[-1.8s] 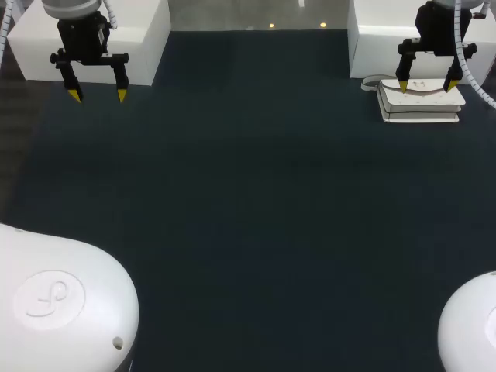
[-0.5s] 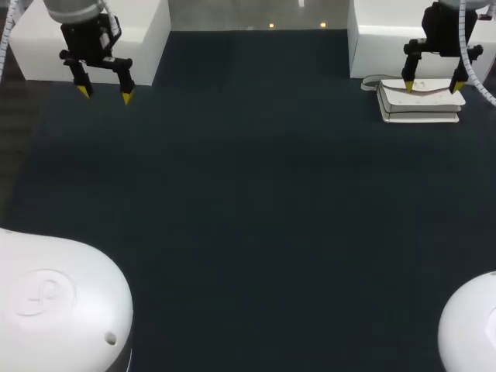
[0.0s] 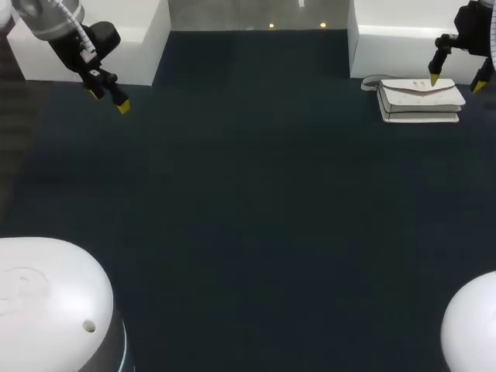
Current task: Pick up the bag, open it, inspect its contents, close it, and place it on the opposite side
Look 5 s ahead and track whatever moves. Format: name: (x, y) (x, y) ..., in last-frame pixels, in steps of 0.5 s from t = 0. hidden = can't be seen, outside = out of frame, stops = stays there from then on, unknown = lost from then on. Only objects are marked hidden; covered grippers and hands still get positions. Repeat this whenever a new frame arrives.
white handbag: (419, 100) (419, 100) (419, 100) (419, 100) (419, 100) (419, 100) (418, 100) (412, 101) (402, 104) (393, 109) (384, 110)
robot's left gripper: (112, 99) (124, 104) (138, 110) (148, 109) stops
robot's right gripper: (455, 84) (465, 86) (468, 88) (470, 89) (469, 91) (465, 91) (460, 95) (451, 98) (437, 102) (429, 103) (427, 102)

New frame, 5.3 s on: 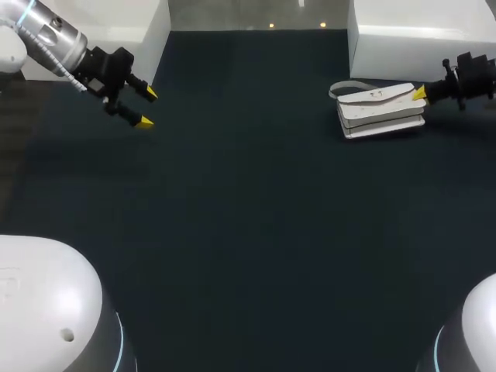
white handbag: (380, 110) (350, 121) (326, 131) (313, 134) (306, 134) (288, 139) (273, 140) (259, 140) (253, 140) (246, 140) (245, 140)
robot's right gripper: (417, 100) (386, 109) (364, 120) (351, 127) (352, 128) (327, 139) (313, 138) (296, 139) (283, 137) (286, 136) (296, 121)

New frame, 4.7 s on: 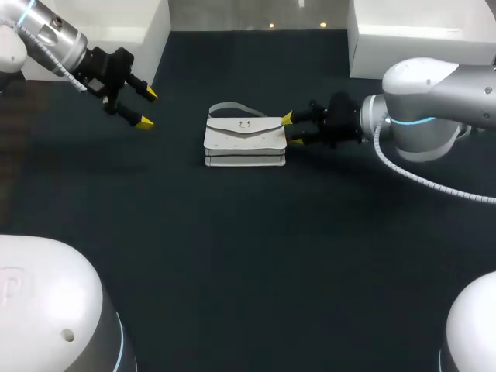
robot's left gripper: (149, 108) (149, 108) (149, 108) (154, 102) (169, 95) (173, 95) (184, 98) (188, 97) (203, 99) (211, 102) (211, 103)
robot's right gripper: (291, 130) (298, 117) (306, 110) (304, 108) (303, 117) (299, 117) (288, 120) (287, 126) (277, 140) (271, 143) (269, 143)

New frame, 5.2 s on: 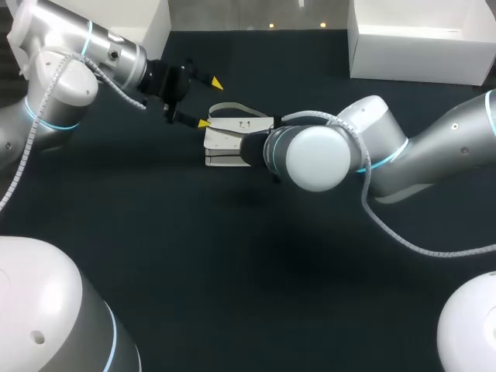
robot's left gripper: (212, 104) (212, 107) (217, 120) (221, 127) (224, 128) (226, 128) (229, 128) (229, 117) (223, 101) (227, 108) (229, 110)

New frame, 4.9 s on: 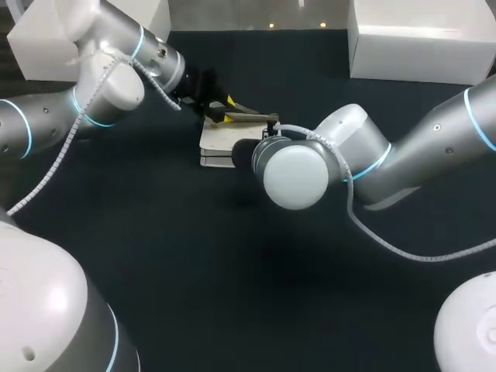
white handbag: (241, 137) (241, 136) (241, 135) (239, 131) (236, 127) (233, 124) (233, 124) (233, 120) (233, 117) (233, 115) (234, 110)
robot's left gripper: (229, 110) (230, 108) (231, 108) (231, 102) (227, 93) (223, 89) (221, 88) (221, 82) (219, 77) (220, 76) (219, 72)
robot's right gripper: (265, 148) (265, 148) (265, 148) (264, 145) (266, 127) (263, 122) (261, 114) (255, 103) (252, 97) (255, 100) (255, 109)

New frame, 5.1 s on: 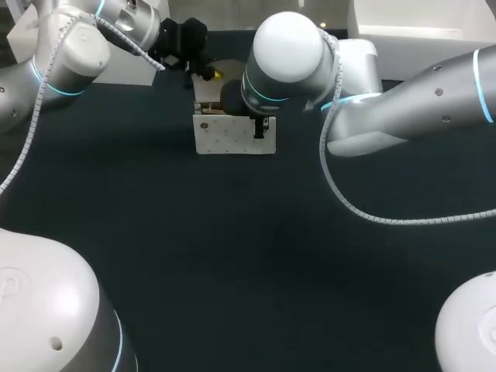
robot's right gripper: (255, 111) (257, 106) (255, 102) (257, 102) (255, 109) (256, 111) (256, 116) stops

